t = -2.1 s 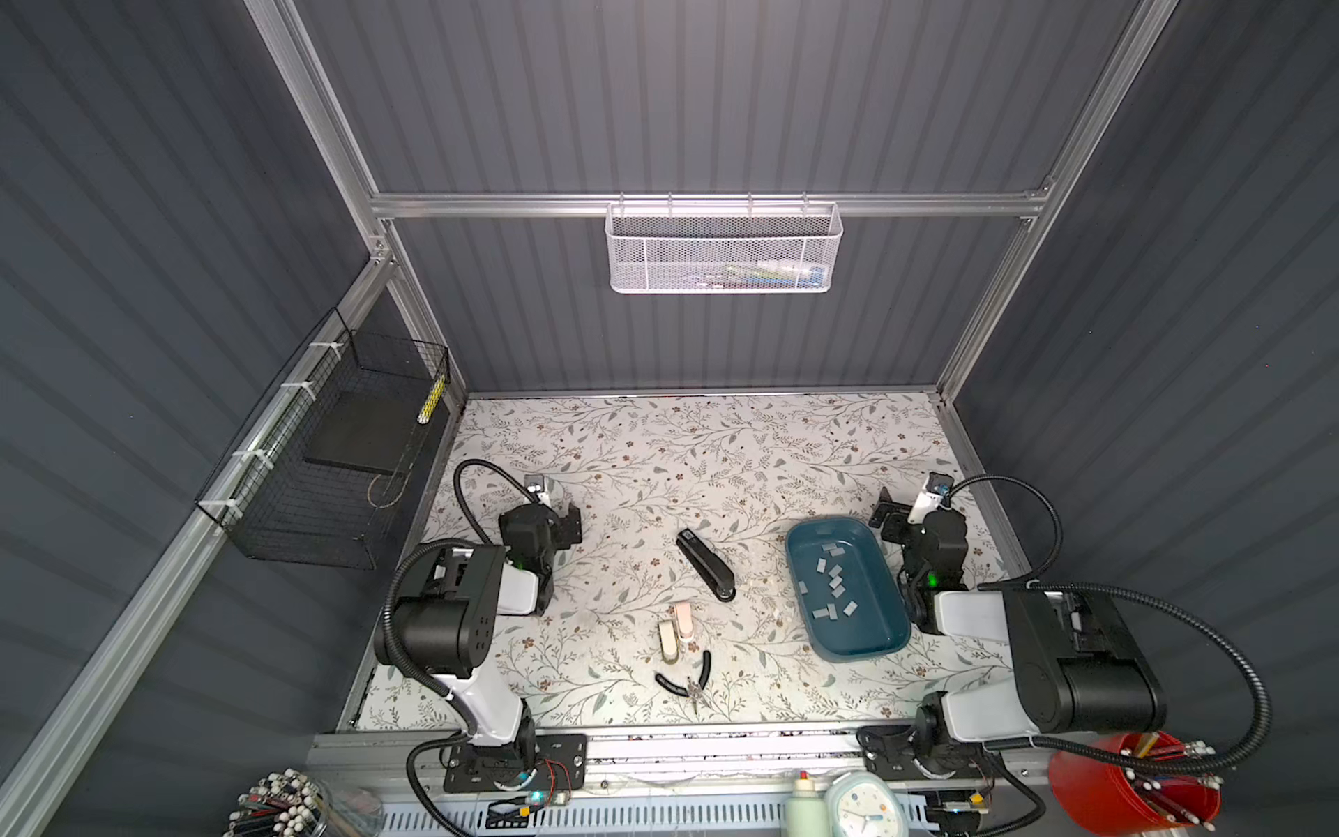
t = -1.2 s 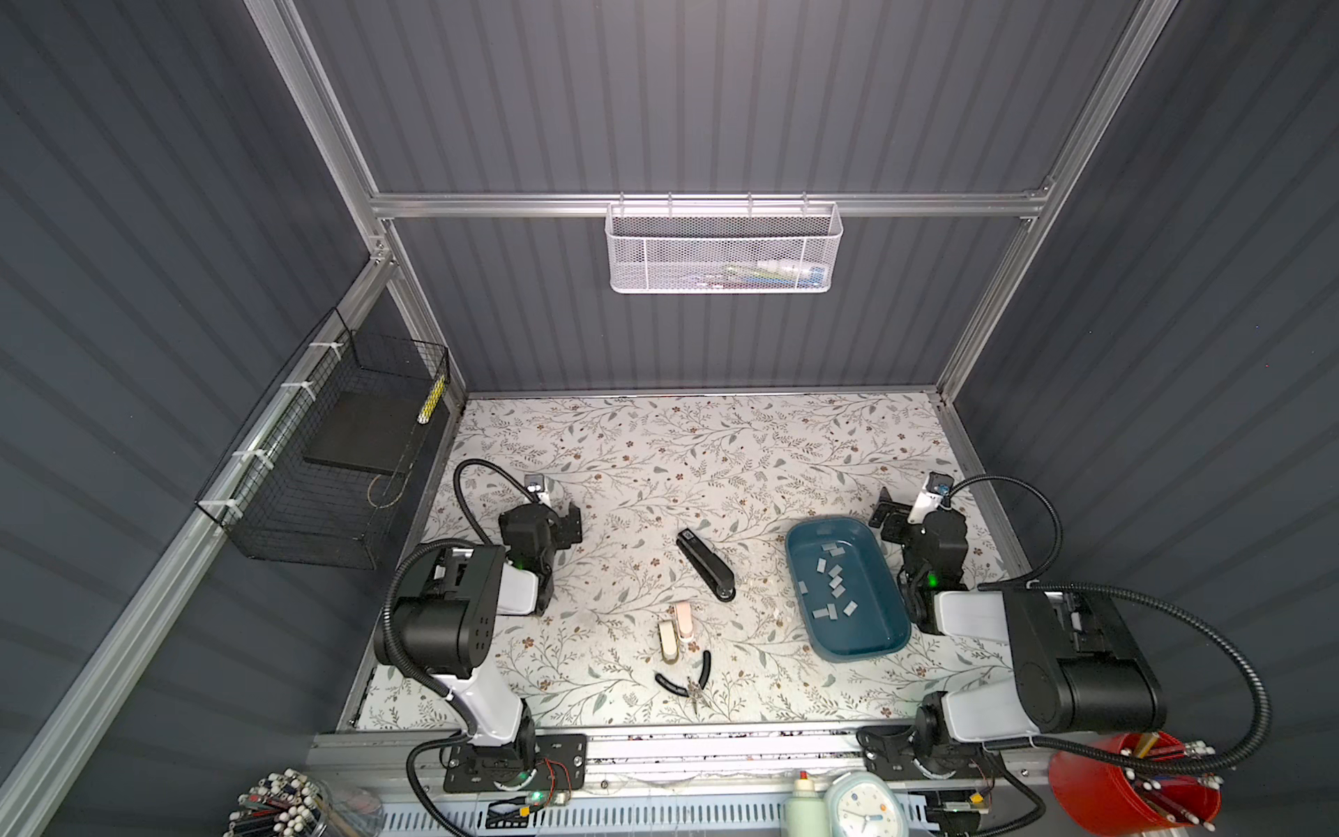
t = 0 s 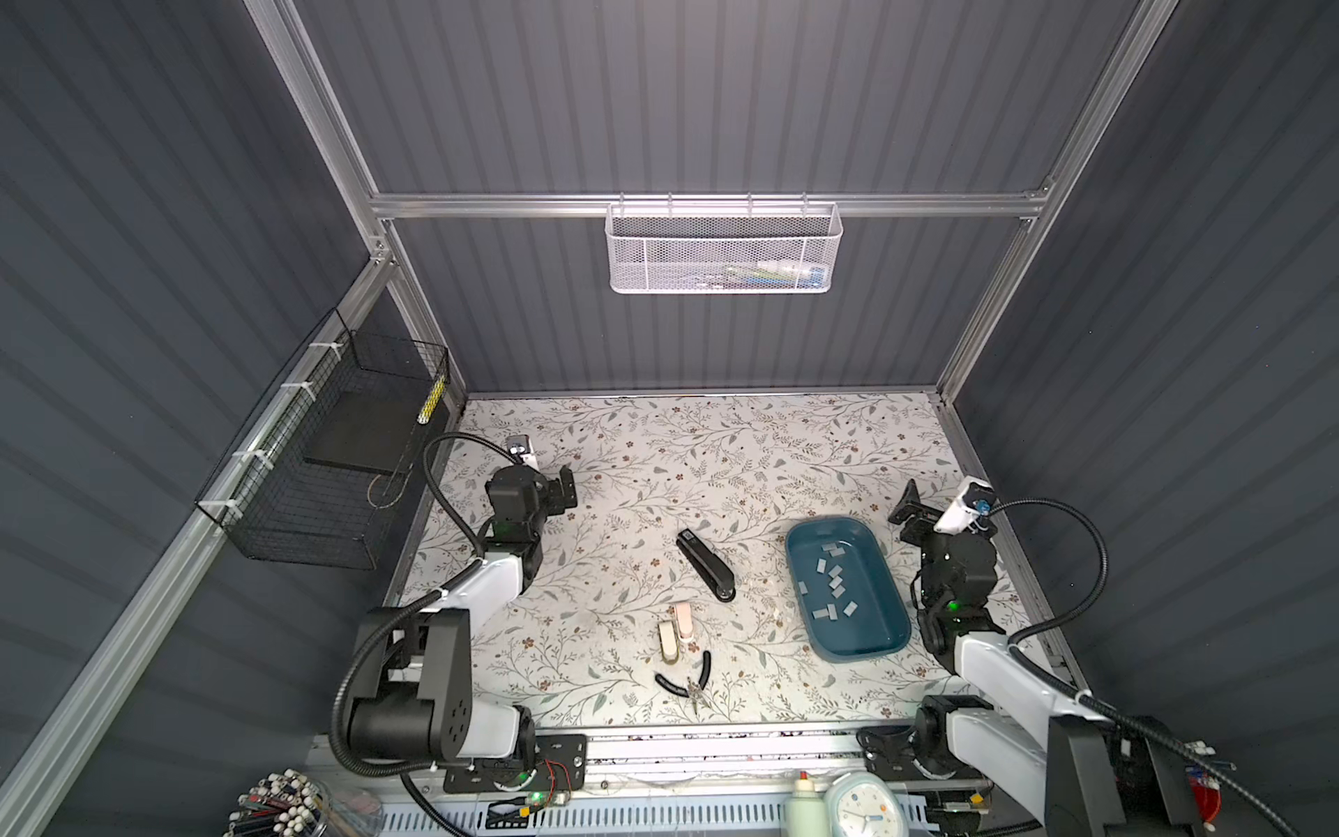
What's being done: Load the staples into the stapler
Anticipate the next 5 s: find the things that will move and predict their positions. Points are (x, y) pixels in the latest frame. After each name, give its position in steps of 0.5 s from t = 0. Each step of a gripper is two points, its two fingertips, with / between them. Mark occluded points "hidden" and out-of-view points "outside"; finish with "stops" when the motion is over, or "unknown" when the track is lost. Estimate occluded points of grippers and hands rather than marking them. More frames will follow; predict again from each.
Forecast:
robot's left gripper: (512, 474)/(564, 468) (513, 459)/(565, 446) (518, 389)/(565, 368) (489, 366)/(546, 352) (625, 404)/(658, 442) (706, 504)/(702, 545) (725, 551)/(711, 582) (731, 569)/(712, 603) (731, 570)/(719, 591) stops
robot's right gripper: (911, 482)/(966, 501) (878, 472)/(923, 487) (877, 480)/(922, 498) (882, 488)/(925, 503) (875, 490)/(918, 502) (871, 492)/(913, 505) (869, 493)/(911, 507) stops

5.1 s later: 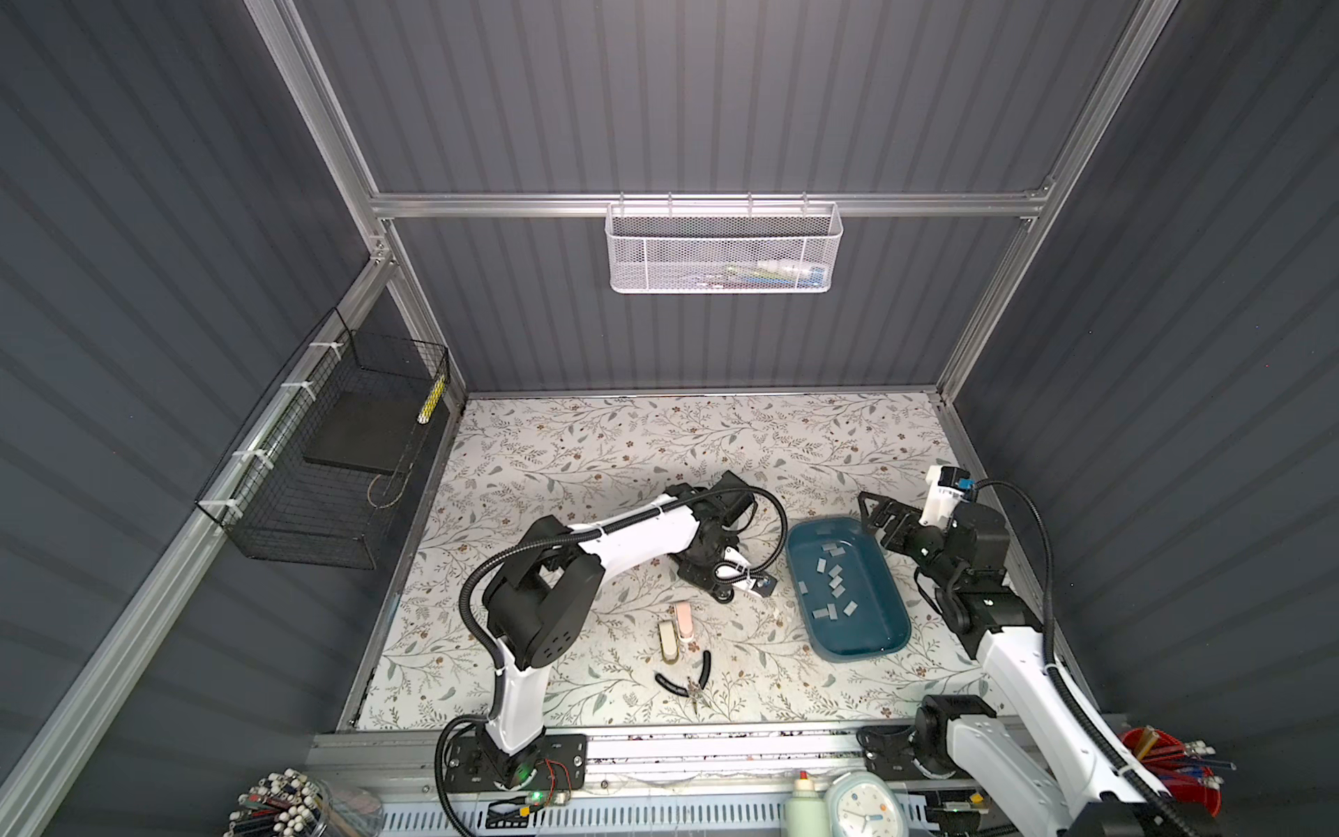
black stapler: (703, 567) (703, 539) (709, 490) (706, 535) (707, 536) (711, 539) (716, 543) (715, 545) (713, 547) stops
robot's left gripper: (724, 571)/(714, 588) (728, 529)/(725, 544) (717, 469)/(727, 483) (706, 503)/(717, 515) (698, 505)/(710, 517) (711, 515)/(721, 529) (714, 516)/(725, 529) (713, 520)/(724, 533) (714, 525)/(725, 539) (710, 528)/(720, 541) (712, 513)/(723, 527)
robot's right gripper: (861, 496)/(902, 510) (863, 489)/(903, 504) (831, 492)/(871, 501) (760, 498)/(800, 498) (751, 498)/(779, 498) (731, 504)/(749, 506) (731, 498)/(742, 501) (732, 502)/(741, 505) (732, 507)/(741, 509) (727, 511)/(735, 513) (743, 529)/(751, 531)

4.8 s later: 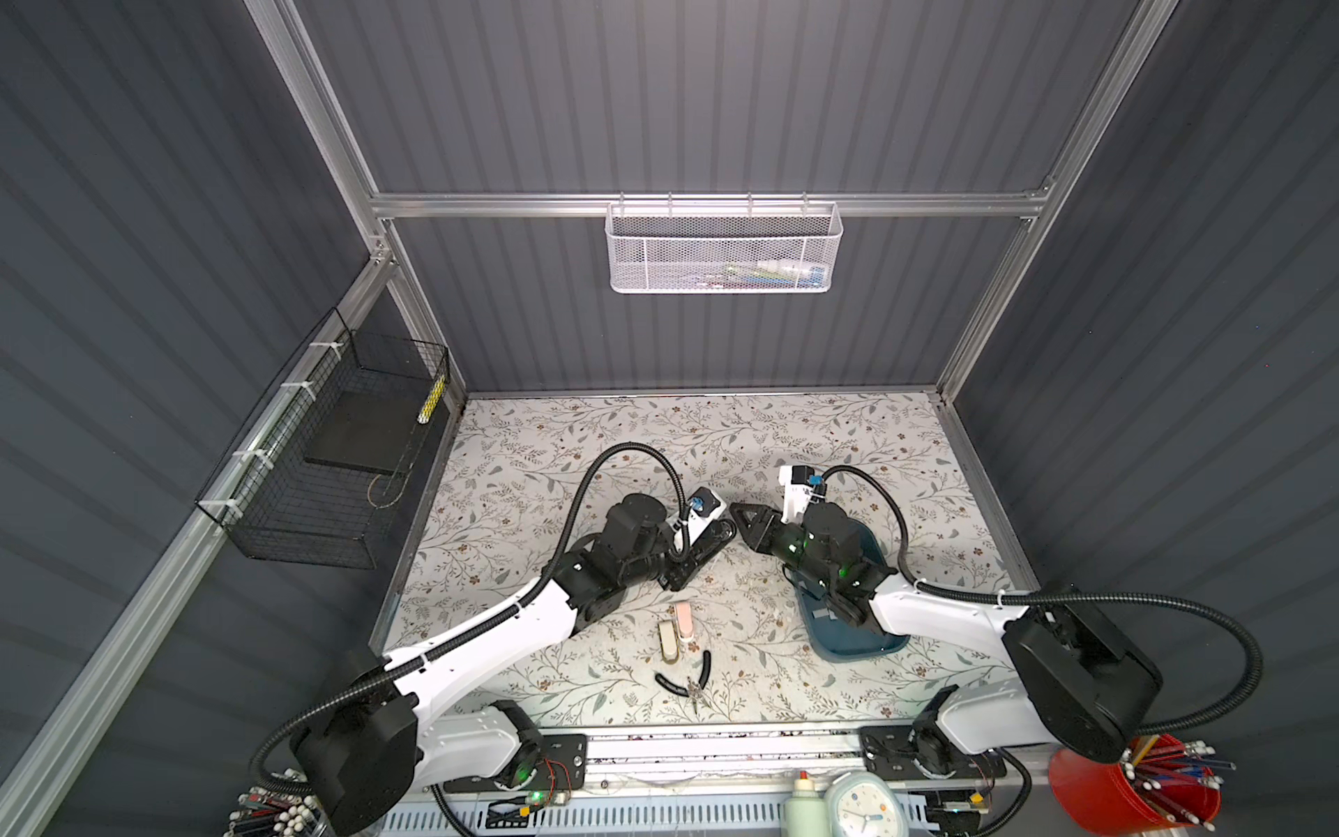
black stapler: (703, 555) (707, 540) (707, 544) (705, 544) (705, 544) (703, 547) (703, 550) (707, 544) (711, 544) (724, 483) (710, 535)
robot's left gripper: (708, 528)/(718, 542) (711, 511)/(722, 525) (711, 517)/(721, 530) (711, 518)/(721, 531) (712, 517)/(723, 531) (707, 517)/(718, 531) (707, 520)/(718, 534) (703, 518)/(713, 532) (705, 516)/(716, 531) (728, 462)/(736, 479) (717, 544)/(714, 562)
robot's right gripper: (731, 508)/(739, 510) (753, 516)/(769, 520) (741, 522)/(761, 520) (726, 513)/(743, 512) (728, 511)/(731, 511) (726, 513)/(729, 513) (727, 516)/(730, 517) (754, 507)/(756, 508) (764, 505)/(778, 510) (792, 502)/(823, 493) (753, 589)/(769, 546)

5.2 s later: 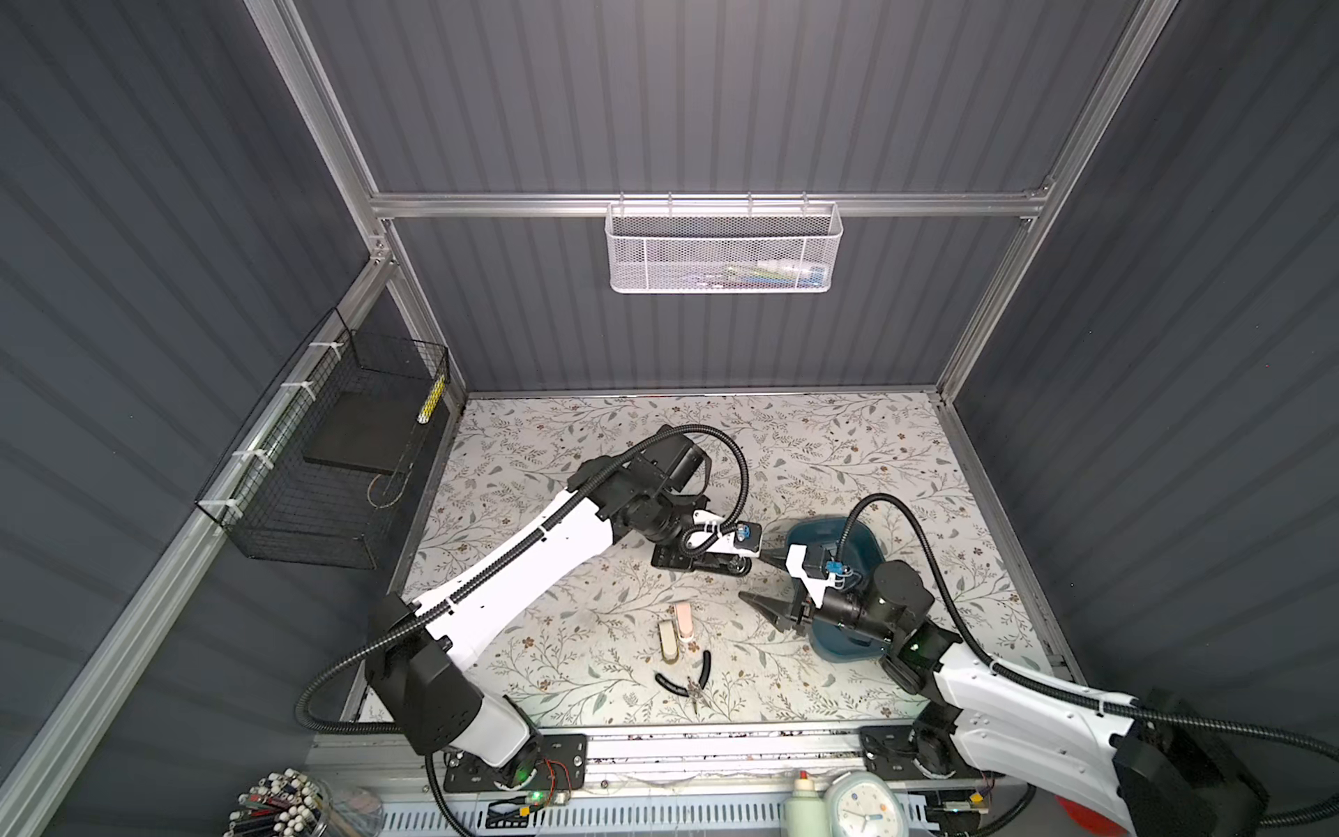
black stapler: (703, 559) (701, 565) (698, 567) (690, 563) (690, 567) (686, 563) (690, 552) (698, 545) (706, 539) (715, 534) (720, 529)
robot's left gripper: (718, 546)/(714, 564) (720, 554)/(715, 572) (714, 555)/(709, 573) (707, 546)/(702, 565) (715, 551)/(709, 571) (707, 537)/(703, 557) (692, 520)/(689, 541) (685, 505)/(683, 526) (688, 495)/(686, 516) (688, 480)/(689, 501) (669, 468)/(679, 494)
robot's right gripper: (740, 595)/(752, 555) (728, 580)/(735, 555) (717, 571)/(721, 556) (714, 573)/(717, 561) (708, 581)/(712, 564) (706, 577)/(708, 565) (715, 566)/(717, 555) (731, 563)/(734, 552) (741, 564)/(742, 554) (754, 565)/(756, 555) (755, 568)/(757, 559)

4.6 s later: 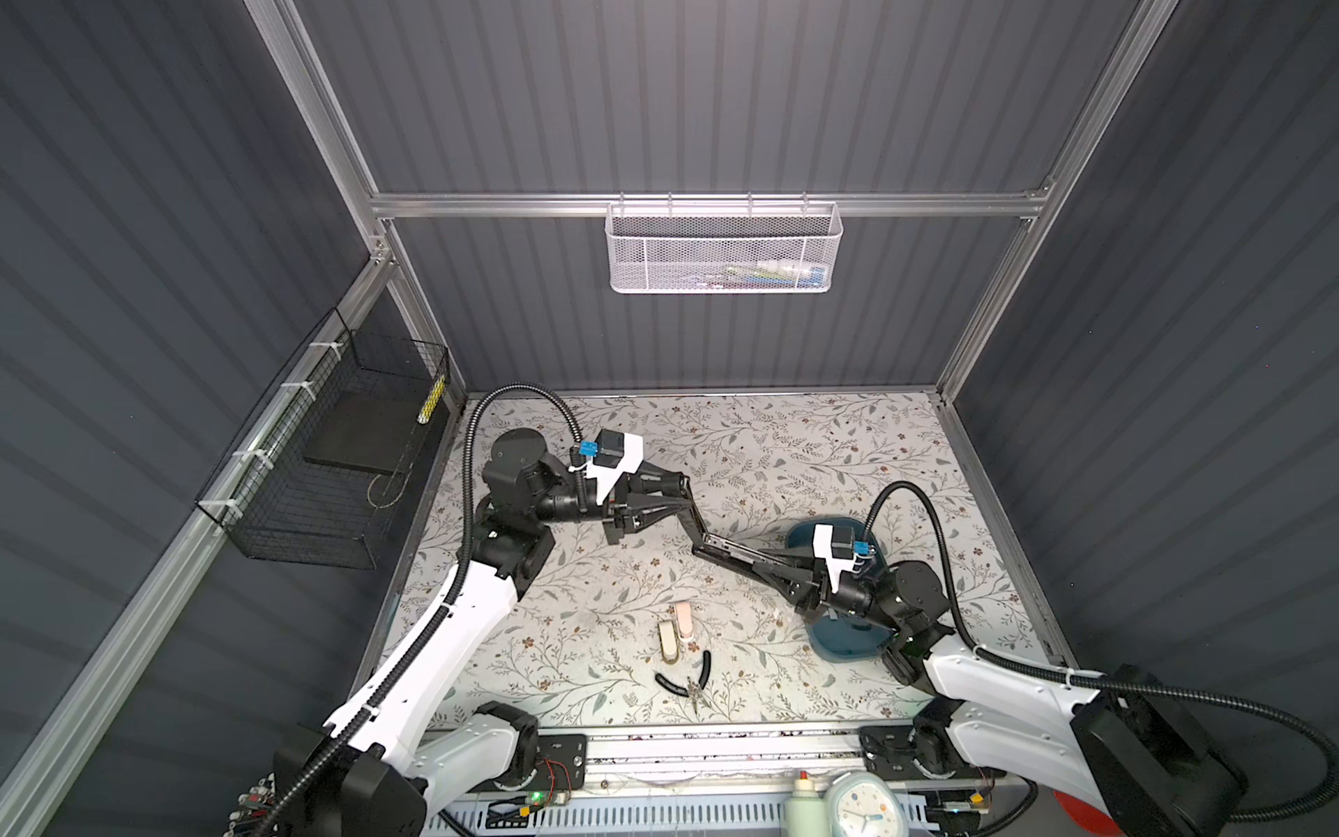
black stapler: (718, 534) (721, 527) (705, 515) (695, 514) stops
robot's left gripper: (686, 479)/(688, 499) (659, 458)/(675, 484) (602, 442)/(650, 468) (548, 498)/(599, 491) (525, 501)/(579, 488) (524, 506)/(578, 492) (519, 508)/(573, 492) (517, 508)/(571, 492) (532, 500)/(586, 490) (564, 481)/(617, 482) (578, 388)/(635, 416)
robot's right gripper: (755, 565)/(757, 555) (757, 564)/(759, 555) (741, 548)/(746, 540) (718, 538)/(725, 533) (707, 532)/(715, 529) (703, 533)/(714, 528) (706, 527)/(727, 519) (723, 504)/(768, 493) (729, 509)/(776, 495) (729, 580)/(760, 534) (743, 551)/(783, 511)

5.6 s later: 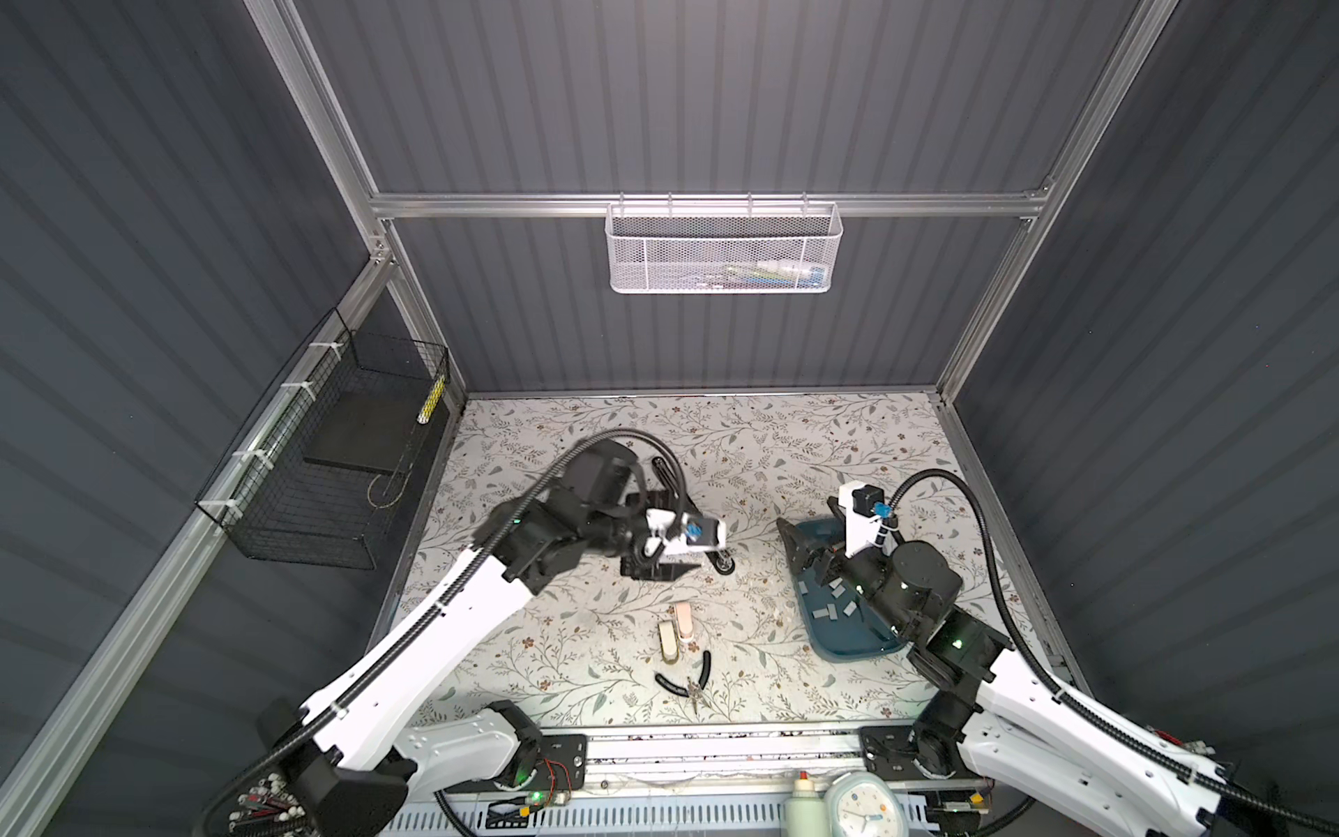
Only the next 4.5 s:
robot's left gripper: (701, 519)/(698, 567) (699, 626)/(677, 649) (696, 626)/(674, 645) (693, 613)/(671, 632) (688, 604)/(669, 620) (694, 617)/(676, 633) (689, 621)/(680, 629) (714, 532)/(710, 545) (722, 470)/(728, 484) (706, 537)/(715, 548)
robot's right gripper: (780, 519)/(828, 499) (806, 516)/(855, 506) (800, 520)/(848, 511) (801, 520)/(850, 512) (802, 520)/(850, 512) (802, 521)/(850, 513) (801, 521)/(849, 513) (812, 510)/(861, 506) (807, 518)/(852, 510) (802, 520)/(842, 511)

